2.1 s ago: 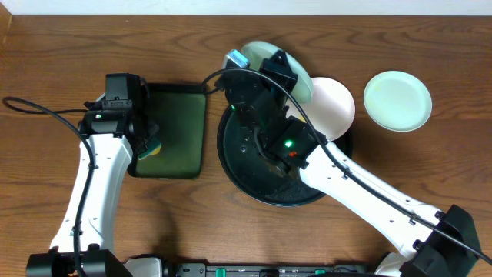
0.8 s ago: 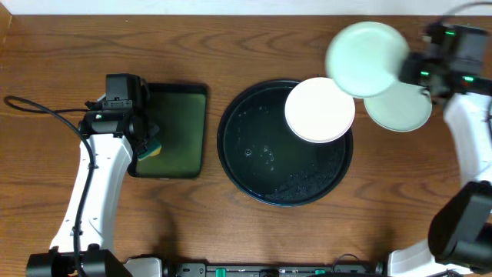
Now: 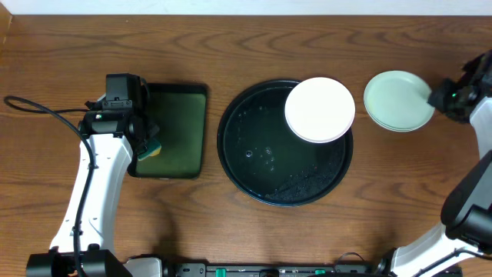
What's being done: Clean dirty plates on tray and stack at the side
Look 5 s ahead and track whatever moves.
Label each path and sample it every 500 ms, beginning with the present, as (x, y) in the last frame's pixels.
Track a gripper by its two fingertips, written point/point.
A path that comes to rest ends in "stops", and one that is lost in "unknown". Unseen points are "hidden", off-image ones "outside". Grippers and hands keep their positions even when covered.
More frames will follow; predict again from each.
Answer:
pinkish white plate: (320, 109) (320, 109) (320, 109) (307, 114) (288, 123) (282, 133) (280, 133) (278, 131) stops
green and yellow sponge: (147, 142) (147, 142) (147, 142) (151, 139) (158, 135) (166, 135) (173, 134) (195, 119) (265, 119) (262, 129) (267, 117)
robot's left gripper: (136, 134)/(138, 133) (136, 134)/(138, 133) (136, 135)/(138, 133) (136, 135)/(138, 133) (147, 122)/(149, 121) (160, 129)/(162, 127) (167, 130)/(168, 129) (189, 112)/(191, 110) (269, 115)/(271, 114) (256, 129)/(259, 129) (261, 108)/(263, 107)
robot's right gripper: (430, 94)/(441, 101) (362, 89)/(378, 94) (340, 94)/(356, 91) (345, 95)/(345, 95) (315, 108)/(315, 108) (314, 127)/(314, 127) (313, 127)/(313, 127) (310, 126)/(310, 126) stops

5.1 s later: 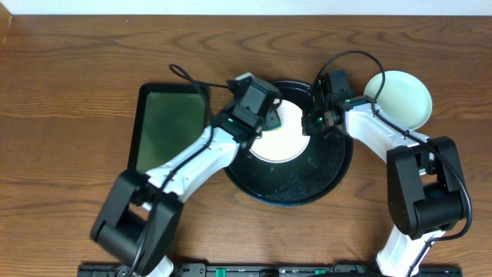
pinkish white plate: (277, 131) (277, 131) (274, 130) (276, 123) (285, 98) (289, 88) (308, 107) (364, 90) (394, 103) (399, 99) (399, 99)
green and yellow sponge: (268, 115) (284, 130) hidden hidden (171, 129) (165, 137) stops
robot's left gripper: (268, 110)/(270, 110) (282, 129)/(284, 129) (240, 120)/(242, 119) (181, 109)/(184, 108) (162, 129)/(166, 127) (152, 125)/(169, 113) (141, 122)/(165, 105) stops
robot's right gripper: (308, 126)/(308, 126) (308, 126)/(308, 126) (305, 127)/(305, 127) (308, 117)/(308, 117) (306, 73)/(306, 73) (290, 56)/(290, 56) (311, 75)/(311, 75) (419, 79)/(419, 79) (433, 98)/(433, 98) (412, 80)/(429, 85) (351, 119)/(390, 118)

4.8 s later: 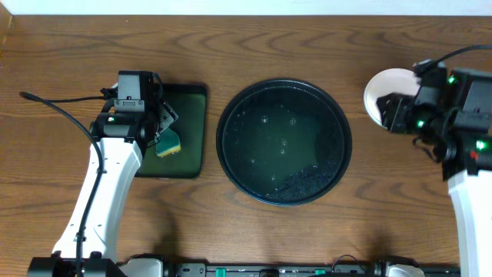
robot's left gripper: (141, 126)/(166, 108) (141, 126)/(166, 108) (141, 126)/(166, 108) (141, 126)/(166, 108) (141, 126)/(166, 108) (141, 126)/(166, 108) (141, 126)/(166, 108) (139, 130)/(168, 109) (137, 141)/(173, 129) (132, 164)/(171, 162) (132, 157)/(171, 155)
robot's right gripper: (377, 102)/(395, 104) (346, 127)/(386, 124) (348, 132)/(389, 130) (348, 138)/(389, 128) (357, 155)/(399, 148) (367, 157)/(409, 156) stops

